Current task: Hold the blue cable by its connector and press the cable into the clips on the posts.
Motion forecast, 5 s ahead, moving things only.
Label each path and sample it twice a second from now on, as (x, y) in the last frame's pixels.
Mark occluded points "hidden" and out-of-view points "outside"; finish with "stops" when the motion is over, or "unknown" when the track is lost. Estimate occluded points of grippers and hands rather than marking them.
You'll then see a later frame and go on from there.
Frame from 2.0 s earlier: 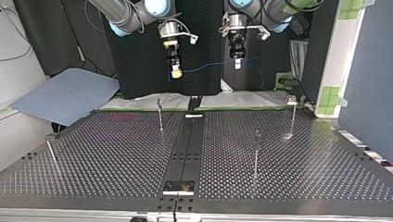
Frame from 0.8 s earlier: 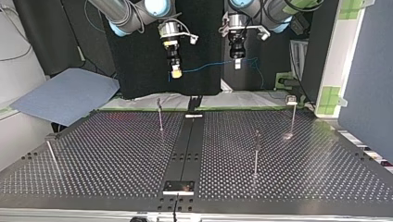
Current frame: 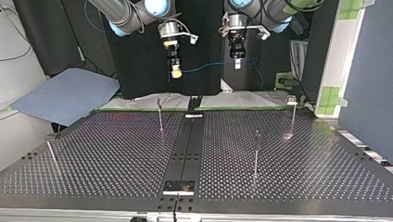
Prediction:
robot's left gripper: (238, 68) (238, 68) (238, 68) (238, 68) (238, 68) (238, 68) (238, 68) (238, 68) (238, 68) (243, 60) (243, 61)

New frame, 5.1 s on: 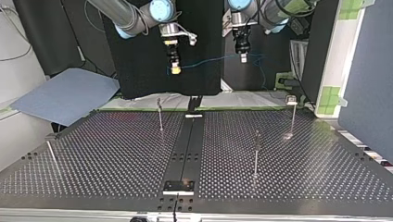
blue cable with connector: (235, 56) (236, 60) (233, 74) (239, 80) (244, 82) (244, 85) (244, 91) (245, 97) (248, 108) (252, 118) (252, 126)
robot's left gripper: (244, 61) (245, 67) (245, 85) (256, 93) (263, 94) (261, 95) (261, 105) (265, 113) (271, 128) (282, 139) (284, 144)
robot's right gripper: (176, 68) (175, 80) (177, 92) (186, 100) (194, 107) (198, 113) (200, 122) (200, 126) (197, 133) (196, 137) (193, 138)

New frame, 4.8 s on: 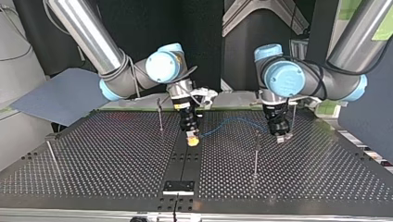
blue cable with connector: (252, 123) (252, 130) (249, 135) (247, 139) (247, 139) (247, 139) (247, 141) (247, 134) stops
robot's left gripper: (281, 141) (284, 149) (283, 154) (283, 156) (284, 158) (285, 154) (275, 149) (275, 140) (276, 132) (261, 122) (264, 125)
robot's right gripper: (195, 137) (189, 141) (181, 144) (173, 146) (174, 146) (174, 146) (175, 145) (176, 144) stops

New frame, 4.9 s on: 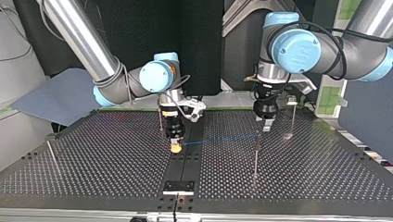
robot's left gripper: (263, 125) (265, 126) (263, 126) (249, 127) (246, 130) (239, 137) (240, 146) (240, 147) (240, 148) (241, 147) (229, 140)

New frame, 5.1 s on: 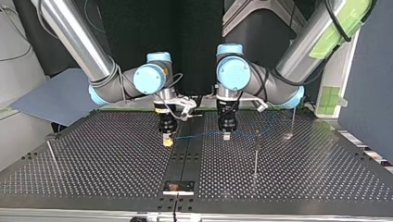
blue cable with connector: (244, 134) (241, 133) (237, 130) (234, 125) (233, 120) (232, 117) (233, 118) (233, 112) (232, 111) (230, 111) (229, 113)
robot's left gripper: (227, 138) (217, 132) (205, 119) (191, 107) (187, 101) (181, 96) (179, 95) (182, 88) (179, 90) (178, 91) (173, 96)
robot's right gripper: (170, 138) (164, 123) (158, 109) (150, 101) (147, 97) (148, 91) (150, 91) (147, 93) (146, 91) (140, 95) (139, 96)

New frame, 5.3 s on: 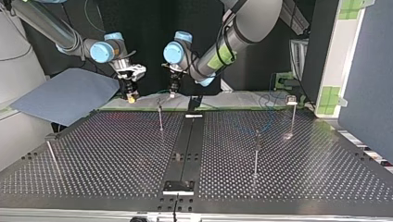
blue cable with connector: (228, 115) (226, 116) (225, 120) (225, 120) (225, 120) (225, 123) (226, 132) stops
robot's left gripper: (172, 97) (172, 99) (170, 104) (167, 106) (167, 104) (166, 109) (169, 112) (171, 119) (174, 118) (176, 114) (176, 108)
robot's right gripper: (134, 98) (129, 99) (128, 103) (128, 106) (129, 106) (131, 105) (130, 109) (128, 112) stops

